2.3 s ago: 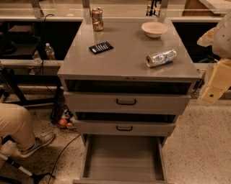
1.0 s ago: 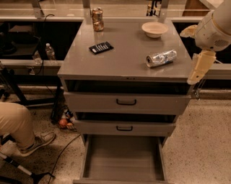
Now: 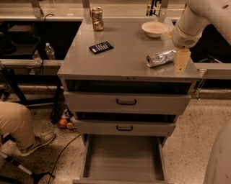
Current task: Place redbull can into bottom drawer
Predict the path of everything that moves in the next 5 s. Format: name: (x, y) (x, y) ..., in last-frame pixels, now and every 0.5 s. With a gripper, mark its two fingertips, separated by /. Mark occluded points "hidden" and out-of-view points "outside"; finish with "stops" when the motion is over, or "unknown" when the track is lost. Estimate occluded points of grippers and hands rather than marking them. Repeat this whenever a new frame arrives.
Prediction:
silver redbull can: (161, 59) (161, 59) (161, 59) (162, 59) (164, 60) (168, 61) (176, 61) (176, 80) (175, 85) (173, 86) (170, 107)
robot gripper with yellow fingers: (178, 73)/(167, 36) (176, 74)/(162, 39) (175, 75)/(160, 42) (172, 75)/(158, 49) (170, 73)/(160, 52) (170, 69)/(163, 52) (176, 69)/(170, 53) (174, 89)/(170, 73) (172, 95)/(168, 78) (170, 97)/(166, 80) (167, 117)/(163, 101)

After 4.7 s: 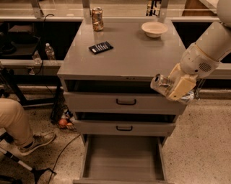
silver redbull can: (173, 89) (168, 116) (166, 129) (165, 133) (159, 143) (144, 158) (139, 158) (138, 159) (136, 163) (132, 169) (128, 170)
robot gripper with yellow fingers: (169, 99)/(166, 82) (165, 126)/(162, 110) (163, 138)/(160, 123) (162, 143)/(159, 127) (155, 152)/(153, 138) (140, 165)/(140, 152) (134, 165)/(135, 152) (133, 165)/(135, 153) (131, 168)/(133, 157) (127, 173)/(130, 163) (122, 173)/(126, 164)

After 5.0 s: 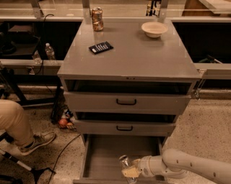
silver redbull can: (128, 170) (128, 172) (124, 170) (120, 167) (115, 163) (111, 162) (107, 161) (103, 162) (101, 163) stops
robot gripper with yellow fingers: (122, 173)/(126, 164) (122, 175)/(126, 166) (119, 173)/(123, 165) (115, 170)/(119, 162) (110, 166)/(114, 159) (106, 165)/(110, 158) (102, 165)/(106, 158) (99, 165)/(104, 159) (96, 167)/(101, 160) (96, 167)/(101, 159) (96, 166)/(102, 158)

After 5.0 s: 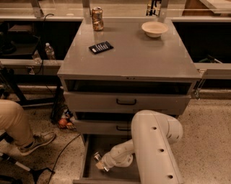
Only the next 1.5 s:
silver redbull can: (101, 162) (98, 161) (98, 158) (98, 158)
robot gripper with yellow fingers: (96, 166)/(102, 158) (94, 172)/(107, 153) (97, 172)/(112, 152) (107, 169)/(124, 150)

